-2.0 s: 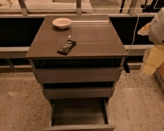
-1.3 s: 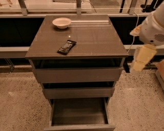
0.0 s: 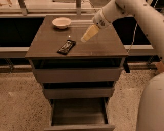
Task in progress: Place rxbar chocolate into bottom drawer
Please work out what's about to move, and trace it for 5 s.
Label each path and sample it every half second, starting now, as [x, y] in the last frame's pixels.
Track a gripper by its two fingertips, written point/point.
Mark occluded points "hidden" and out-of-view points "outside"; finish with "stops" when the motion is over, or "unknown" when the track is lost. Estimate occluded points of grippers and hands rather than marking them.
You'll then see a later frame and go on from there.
robot gripper with yellow fingers: [83, 41]/[92, 19] [77, 43]/[89, 23] [72, 44]/[85, 27] [68, 48]/[81, 31] [67, 54]/[77, 35] [63, 57]/[74, 36] [58, 54]/[72, 35] [57, 53]/[72, 36] [59, 53]/[73, 38] [61, 52]/[72, 39] [62, 50]/[70, 40]

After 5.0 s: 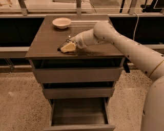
black rxbar chocolate bar: [66, 46] [66, 44] [67, 37] [73, 37] [91, 50] [101, 66] [104, 71] [103, 75] [100, 84] [97, 96] [94, 102]
robot gripper with yellow fingers: [62, 50]/[70, 40] [62, 47]/[67, 38] [63, 40]/[67, 30] [70, 41]/[72, 30] [87, 55]/[90, 43] [97, 70]/[98, 58] [100, 75]/[101, 64] [99, 79]/[100, 67] [97, 89]/[98, 77] [94, 101]/[95, 89] [91, 107]/[93, 95]

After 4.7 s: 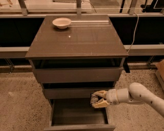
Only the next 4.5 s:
black rxbar chocolate bar: [96, 101] [94, 103] [92, 106] [91, 109] [89, 110] [86, 112] [84, 114] [83, 115] stops
robot gripper with yellow fingers: [93, 105]/[94, 94] [91, 108]/[92, 96] [88, 110]/[90, 99] [88, 114]/[89, 103] [87, 114]/[88, 103] [84, 117]/[84, 106] [82, 118]/[83, 108] [81, 119]/[81, 109] stops

